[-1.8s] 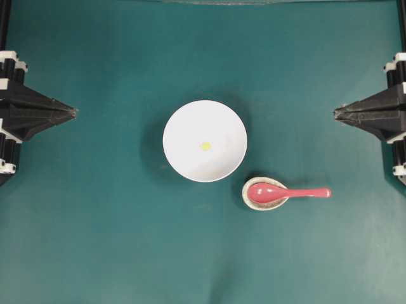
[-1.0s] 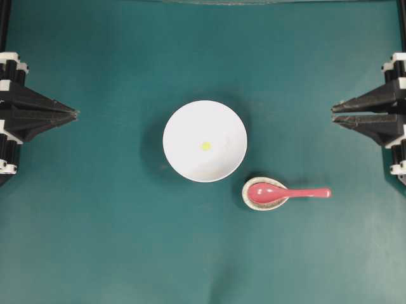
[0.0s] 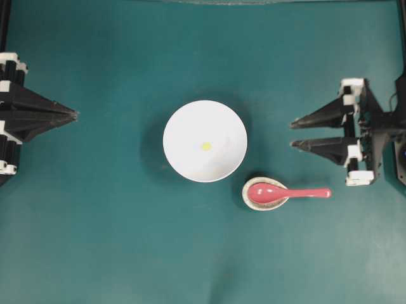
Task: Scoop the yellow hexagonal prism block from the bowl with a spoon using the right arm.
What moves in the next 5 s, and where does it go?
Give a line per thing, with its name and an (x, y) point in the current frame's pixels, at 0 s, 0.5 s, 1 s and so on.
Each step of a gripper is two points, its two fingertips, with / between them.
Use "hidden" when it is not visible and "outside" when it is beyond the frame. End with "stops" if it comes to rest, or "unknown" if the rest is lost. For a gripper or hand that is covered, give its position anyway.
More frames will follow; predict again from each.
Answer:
red spoon: (285, 193) (285, 193) (285, 193) (285, 193) (285, 193) (285, 193) (285, 193) (284, 194) (281, 191) (276, 182) (262, 169)
robot's right gripper: (298, 154)/(296, 118) (290, 175)/(287, 143) (291, 199)/(290, 168) (298, 206)/(296, 176) (301, 204)/(300, 174) (301, 209)/(299, 178) (302, 210)/(299, 180) (301, 206)/(299, 185) (299, 207)/(297, 186) (297, 193)/(295, 170) (286, 170)/(285, 147)

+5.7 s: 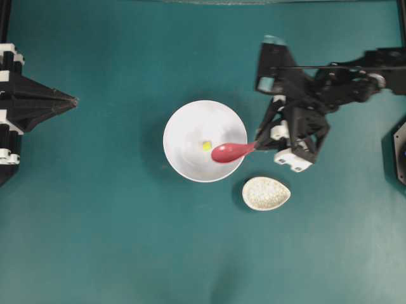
red spoon: (241, 149) (236, 144) (233, 142) (231, 144) (215, 142) (214, 138) (213, 134) (222, 136) (232, 139) (229, 140) (223, 141)
yellow hexagonal block: (207, 146) (207, 146) (206, 145) (205, 145) (191, 138) (199, 141) (206, 144) (206, 144) (206, 144) (202, 144) (197, 143)
robot's right gripper: (259, 154)/(261, 134) (247, 144)/(250, 125) (244, 147)/(248, 127) (240, 148)/(243, 129) (221, 145)/(225, 126) (206, 136)/(210, 116) (223, 139)/(227, 118) (243, 145)/(247, 124) (243, 144)/(248, 125) (237, 144)/(242, 124) (228, 144)/(232, 124)

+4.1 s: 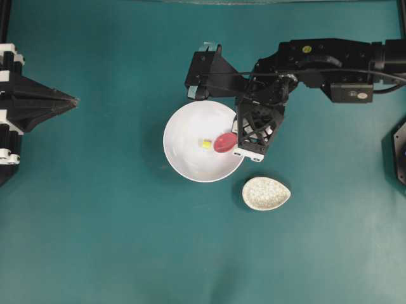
red spoon: (233, 139) (228, 140) (222, 141) (212, 137) (205, 135) (200, 134) (199, 127) (201, 111) (218, 102) (223, 107) (223, 107)
yellow hexagonal block: (206, 144) (201, 144) (197, 143) (186, 140) (180, 137) (176, 135) (174, 128) (177, 112) (199, 101) (204, 106) (204, 106)
robot's right gripper: (241, 143)/(246, 124) (236, 144)/(241, 124) (227, 144)/(231, 124) (216, 141)/(221, 121) (208, 139)/(213, 119) (205, 137)/(210, 118) (204, 132)/(209, 111) (217, 122)/(221, 99) (238, 114)/(242, 89) (242, 118)/(245, 94) (242, 119)/(245, 95)

